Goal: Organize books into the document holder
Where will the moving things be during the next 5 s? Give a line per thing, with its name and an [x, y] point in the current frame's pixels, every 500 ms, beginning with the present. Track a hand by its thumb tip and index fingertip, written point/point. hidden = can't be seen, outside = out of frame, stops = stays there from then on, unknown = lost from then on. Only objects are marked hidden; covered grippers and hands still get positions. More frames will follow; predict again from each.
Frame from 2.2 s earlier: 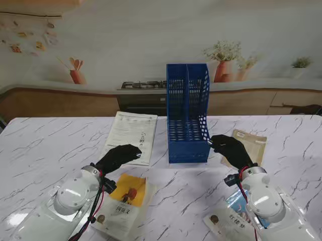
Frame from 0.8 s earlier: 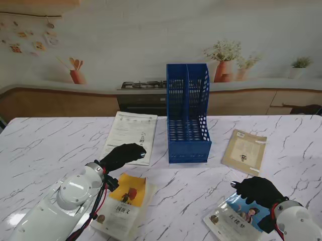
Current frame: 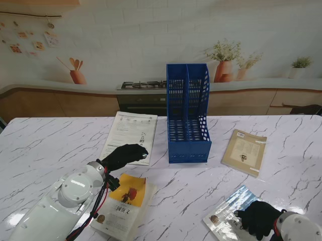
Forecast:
blue and white book: [238, 217] [237, 217] [236, 215] [235, 215] [235, 215] [231, 211] [227, 207] [226, 207] [226, 207] [224, 208] [215, 209]
left robot hand: [146, 156]/[148, 153] [146, 155]/[148, 153] [146, 155]/[148, 153] [144, 157]/[146, 154] [145, 159]/[146, 157] [144, 163]/[144, 160] [143, 166]/[143, 163] [144, 162]/[145, 160] [147, 159]/[149, 156] [149, 157]/[151, 154] [148, 156]/[150, 153]
right robot hand: [235, 213]/[242, 225] [228, 210]/[234, 221] [223, 201]/[229, 211] [215, 193]/[221, 202] [214, 188]/[217, 196] [209, 184]/[209, 189] [206, 181]/[207, 185] [217, 186]/[220, 190] [229, 193]/[233, 197] [231, 194]/[234, 200] [218, 189]/[220, 197]

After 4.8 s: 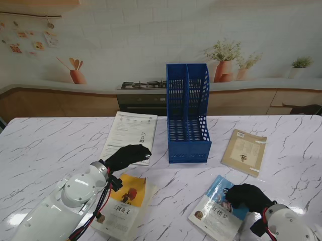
blue and white book: [220, 210] [204, 206] [196, 201] [193, 199] [193, 199] [193, 199] [193, 199] [192, 200] [190, 199] stops
left robot hand: [149, 156]/[151, 153] [147, 156]/[149, 153] [150, 160]/[151, 156] [154, 161]/[155, 156] [163, 161]/[161, 157] [167, 165]/[160, 172] [170, 173]/[162, 184] [173, 174]/[166, 185] [174, 173]/[168, 184] stops
right robot hand: [224, 191]/[227, 199] [205, 185]/[208, 192] [194, 178]/[196, 185] [198, 175]/[202, 178] [205, 175]/[214, 179] [202, 179]/[213, 184] [198, 180]/[212, 188] [197, 180]/[211, 189] [196, 182]/[209, 188] [194, 182]/[206, 187] [194, 182]/[205, 186]

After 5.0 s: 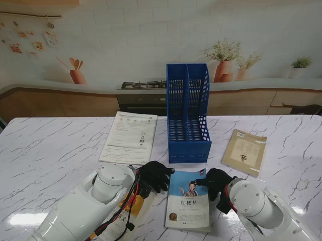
blue and white book: [188, 199] [188, 199] [188, 199] [189, 198] [188, 187] [181, 175] [182, 164] [182, 158] [181, 157] [181, 157] [184, 156]
left robot hand: [174, 171]/[170, 183] [173, 170]/[171, 183] [176, 175]/[173, 176] [179, 180]/[175, 169] [179, 171]/[173, 155] [172, 160]/[169, 142] [176, 149]/[173, 129] [177, 143]/[174, 122] [178, 141]/[174, 122] [179, 140]/[175, 121] [174, 133]/[174, 119]
right robot hand: [194, 182]/[205, 186] [193, 182]/[204, 185] [195, 182]/[205, 181] [197, 182]/[205, 178] [203, 162]/[211, 157] [200, 140]/[205, 133] [190, 134]/[194, 124] [191, 140]/[193, 126] [191, 145]/[191, 129] [191, 147]/[191, 132] [193, 143]/[194, 128]

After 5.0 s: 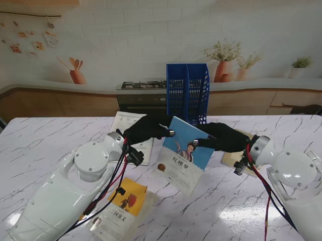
blue and white book: [184, 156] [194, 134] [209, 111] [211, 106] [213, 101] [209, 99] [205, 104] [202, 112] [201, 116] [201, 119] [200, 123]
left robot hand: [174, 133]/[174, 119] [159, 138]/[164, 128] [148, 147]/[153, 138] [144, 151]/[148, 142] [139, 155]/[143, 146] [137, 157]/[141, 149] [137, 158]/[140, 150] [136, 160]/[140, 152] stops
right robot hand: [193, 143]/[194, 128] [203, 119]/[206, 107] [219, 96]/[224, 85] [220, 91]/[226, 81] [220, 86]/[228, 76] [213, 84]/[222, 75] [208, 89]/[216, 80] [204, 97]/[212, 88] [203, 102]/[210, 94] [203, 107]/[210, 99] [199, 114]/[206, 104]

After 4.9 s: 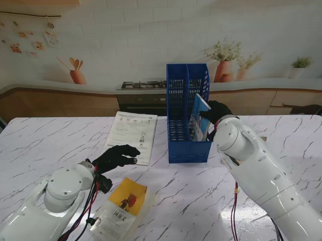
yellow and white book: [123, 211] [123, 211] [123, 211] [123, 211] [123, 211] [123, 211] [123, 211] [123, 211] [123, 211] [135, 211] [147, 210]
left robot hand: [136, 161]/[140, 153] [136, 161]/[140, 153] [137, 161]/[140, 153] [136, 160]/[140, 152] [137, 161]/[140, 152] [137, 162]/[140, 153] [132, 165]/[133, 159] [124, 173]/[122, 170] [114, 194]/[111, 196] [126, 197]/[123, 202] [141, 194]/[138, 203]
right robot hand: [200, 113]/[207, 103] [195, 114]/[204, 106] [194, 111]/[204, 106] [200, 112]/[210, 107] [202, 133]/[209, 126] [204, 153]/[209, 145] [204, 164]/[208, 156] [203, 168]/[206, 161] [202, 168]/[205, 161] [199, 172]/[200, 167] [195, 178]/[196, 173]

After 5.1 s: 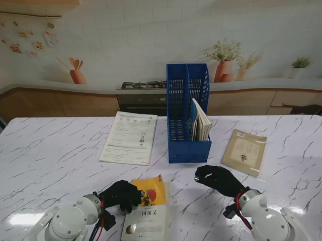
yellow and white book: [147, 210] [147, 210] [147, 210] [156, 209] [165, 208] [165, 208] [172, 209] [178, 210] [181, 210] stops
left robot hand: [143, 193]/[140, 202] [154, 189]/[151, 198] [136, 191]/[134, 198] [149, 192]/[146, 201] [160, 189]/[157, 199] [157, 188]/[154, 196] [159, 191]/[156, 201] [163, 191]/[161, 202] [169, 189]/[168, 199] [165, 188]/[163, 199] [174, 188]/[172, 200]
right robot hand: [195, 178]/[196, 174] [195, 180]/[195, 176] [194, 181]/[195, 177] [194, 181]/[195, 177] [194, 184]/[194, 181] [192, 184]/[193, 181] [190, 184]/[192, 181] [193, 184]/[194, 181] [198, 182]/[200, 180] [198, 183]/[200, 180] [202, 180]/[205, 177]

